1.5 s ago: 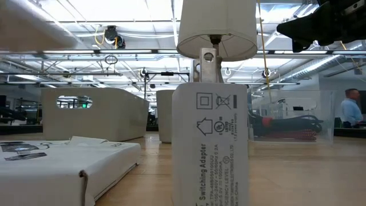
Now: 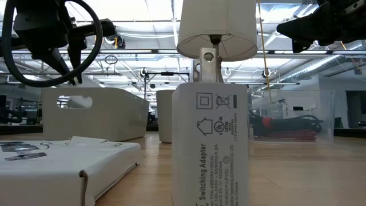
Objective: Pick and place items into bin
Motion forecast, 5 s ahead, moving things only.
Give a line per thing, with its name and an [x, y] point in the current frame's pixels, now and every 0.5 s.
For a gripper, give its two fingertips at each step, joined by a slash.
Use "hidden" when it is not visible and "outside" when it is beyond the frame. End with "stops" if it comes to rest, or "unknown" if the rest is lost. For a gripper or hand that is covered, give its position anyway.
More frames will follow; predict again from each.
flat white printed box: [62, 170] [62, 170] [62, 170] [62, 170] [62, 171] [61, 170] [76, 93] [106, 24] [110, 74] [112, 88] hidden
robot's left gripper: [80, 79]/[75, 80] [103, 60]/[90, 68] [92, 15]/outside [94, 115]/[66, 115] [100, 135]/[71, 131] [99, 140]/[90, 139] [117, 52]/[117, 51] [113, 11]/[113, 11] [108, 69]/[108, 69] [100, 83]/[101, 83] [103, 80]/[111, 77]

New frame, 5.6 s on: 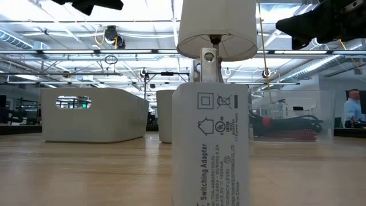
small black adapter: hidden hidden hidden hidden hidden hidden [233, 128] [195, 50] hidden hidden hidden
robot's left gripper: [120, 8]/[120, 7] [100, 24]/[100, 24] [101, 39]/[100, 39] [100, 44]/[99, 44] stops
robot's right gripper: [270, 26]/[270, 26] [271, 34]/[268, 36] [251, 20]/[236, 28] [249, 41]/[211, 50] [238, 65]/[202, 66] [234, 124]/[199, 114] [232, 137]/[207, 129] [193, 44]/[179, 44] [176, 80]/[176, 81] [180, 113]/[180, 112] [180, 106]/[180, 105]

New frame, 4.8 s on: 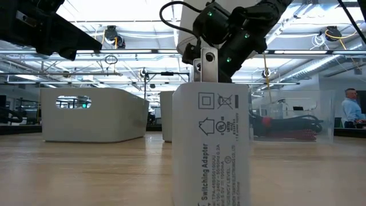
white USB power adapter: [210, 141] [210, 141] [210, 141] [210, 141] [251, 169] [288, 174] [292, 175] [262, 171] [206, 159] [197, 147] [198, 140]
robot's left gripper: [100, 44]/[99, 43] [100, 44]/[99, 44] [100, 44]/[99, 44] [100, 45]/[99, 44] [100, 45]/[99, 45] [99, 48]/[98, 47] [99, 50]/[98, 49] [99, 51]/[98, 51] stops
robot's right gripper: [179, 112]/[180, 111] [182, 44]/[176, 50] outside/[186, 23] [198, 49]/[137, 78] [211, 128]/[145, 137] [237, 129]/[162, 135] [307, 81]/[204, 100] [258, 164]/[190, 155] [217, 181]/[184, 171] [193, 107]/[171, 103] [176, 96]/[173, 100]

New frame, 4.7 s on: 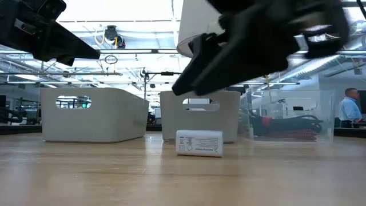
white USB power adapter: [198, 143] [198, 139] [198, 134] [198, 123] [197, 84] [199, 97] hidden hidden hidden hidden hidden
robot's left gripper: [98, 53]/[97, 53] [98, 53]/[97, 53] [98, 53]/[97, 52] [98, 53]/[97, 53] [98, 54]/[97, 53] [98, 54]/[97, 53] [100, 54]/[99, 54] [93, 28]/[93, 28] [97, 20]/[97, 20] [84, 26]/[84, 26] [90, 48]/[90, 48]
robot's right gripper: [184, 93]/[167, 92] [181, 97]/[179, 103] [189, 150]/[191, 145] [184, 122]/[183, 119] [194, 67]/[196, 66] [195, 105]/[198, 103] [192, 103]/[197, 101] [233, 40]/[233, 40] [269, 57]/[269, 57] [278, 47]/[278, 47] [282, 50]/[282, 50]

